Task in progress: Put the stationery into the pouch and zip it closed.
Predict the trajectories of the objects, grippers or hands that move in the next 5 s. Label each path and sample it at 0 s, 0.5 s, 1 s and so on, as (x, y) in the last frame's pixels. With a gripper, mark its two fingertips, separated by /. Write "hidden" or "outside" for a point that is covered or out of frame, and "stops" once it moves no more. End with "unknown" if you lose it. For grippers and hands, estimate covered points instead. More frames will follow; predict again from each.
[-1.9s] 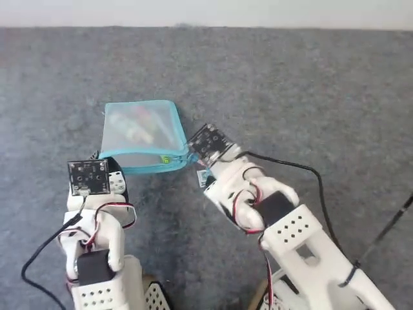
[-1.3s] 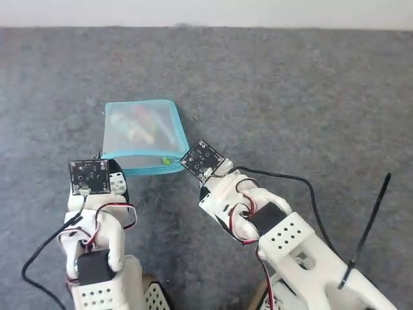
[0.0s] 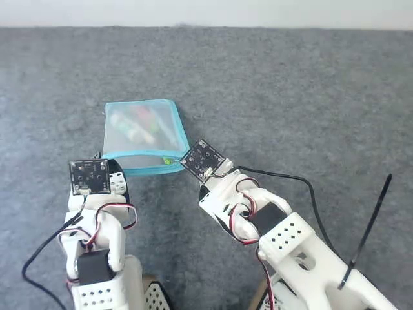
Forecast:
right gripper: (198, 173)/(202, 170) (198, 173)/(202, 170) (198, 173)/(202, 170) (198, 173)/(202, 170) (198, 173)/(202, 170) (198, 173)/(202, 170) (197, 170)/(200, 166) (194, 164)/(198, 160) (186, 159)/(190, 156) (179, 155)/(182, 152) (185, 152)/(189, 149)

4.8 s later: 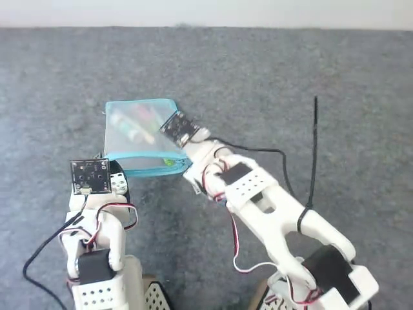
blue mesh zipper pouch: (145, 138) (148, 136) (158, 137) (171, 143) (174, 145) (174, 145) (173, 144) (172, 142) (171, 132) (173, 114) (174, 114)
green and white glue stick: (127, 128) (128, 126) (141, 127) (156, 128) (161, 129) (161, 129) (160, 129) (160, 128) (160, 121) (167, 104) hidden
pink eraser: (144, 115) (146, 114) (160, 115) (178, 119) (184, 120) (183, 119) (182, 119) (182, 119) (183, 114) hidden hidden
green and black marker: (161, 142) (163, 138) (173, 141) (184, 151) (188, 155) (188, 156) (187, 156) (184, 154) (186, 144) (190, 126) (192, 125)
left gripper: (101, 153)/(105, 155) (108, 155)/(112, 156) (119, 153)/(123, 156) (122, 152)/(126, 157) (123, 153)/(128, 157) (123, 153)/(128, 158) (123, 153)/(128, 158) (122, 153)/(129, 158) (117, 150)/(139, 152) (125, 152)/(153, 154) (139, 157)/(161, 160)
right gripper: (181, 152)/(185, 149) (191, 153)/(195, 150) (187, 169)/(191, 166) (180, 198)/(185, 194) (188, 203)/(209, 174) (191, 183)/(227, 147) (180, 186)/(209, 155) (175, 176)/(191, 164) (181, 158)/(189, 152) (188, 134)/(192, 130) (190, 134)/(195, 130)

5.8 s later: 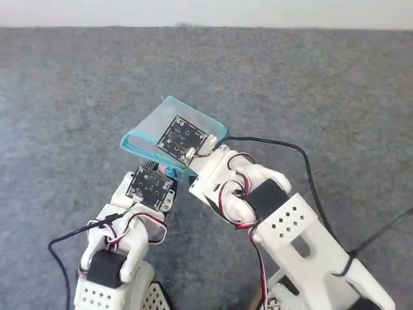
blue mesh zipper pouch: (174, 138) (185, 134) (183, 137) (178, 142) (172, 147) (208, 151) (224, 153) stops
green and white glue stick: hidden (181, 119) (179, 121) (177, 122) (174, 123) (195, 127) (205, 129) stops
pink eraser: hidden (205, 118) (203, 119) (200, 120) (197, 121) (213, 116) (221, 114) stops
green and black marker: (192, 148) (196, 144) (192, 147) (187, 151) (181, 156) (221, 156) (238, 158) stops
left gripper: (157, 161)/(164, 165) (144, 157)/(150, 160) (130, 156)/(135, 159) (115, 156)/(120, 158) (101, 157)/(105, 158) (161, 175)/(165, 177) (169, 172)/(186, 178) (134, 152)/(174, 163) (131, 150)/(172, 160) (128, 149)/(169, 157) (126, 151)/(167, 158)
right gripper: (188, 163)/(193, 160) (201, 162)/(205, 158) (218, 158)/(223, 154) (237, 154)/(243, 151) (256, 150)/(262, 147) (260, 148)/(266, 145) (262, 148)/(267, 145) (259, 149)/(265, 146) (261, 151)/(266, 148) (263, 152)/(268, 150) (268, 157)/(273, 155)

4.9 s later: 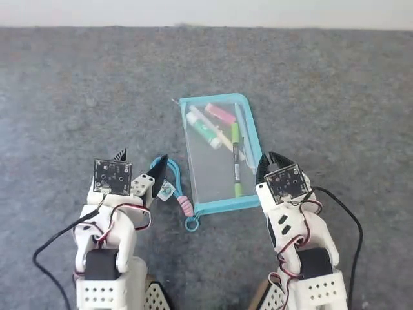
left gripper: (126, 148)/(167, 154) (126, 165)/(166, 175) (126, 183)/(166, 195) (127, 190)/(156, 199) (127, 187)/(140, 190) (127, 185)/(132, 185) stops
right gripper: (264, 154)/(270, 152) (283, 170)/(288, 169) (302, 187)/(307, 186) (305, 195)/(310, 194) (298, 198)/(303, 197) (293, 201)/(298, 200) stops

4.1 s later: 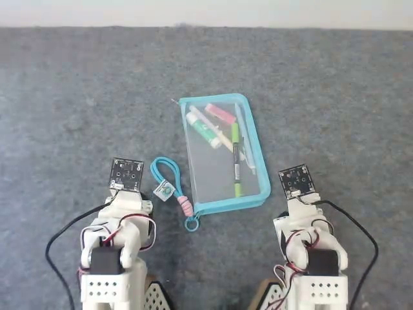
left gripper: (128, 187)/(134, 188) (128, 187)/(134, 188) (128, 187)/(134, 188) (128, 187)/(134, 188) (108, 189)/(114, 189) (108, 189)/(113, 189) (108, 189)/(113, 189) (108, 189)/(113, 189) (124, 188)/(129, 188) (131, 187)/(136, 188) (132, 187)/(137, 188)

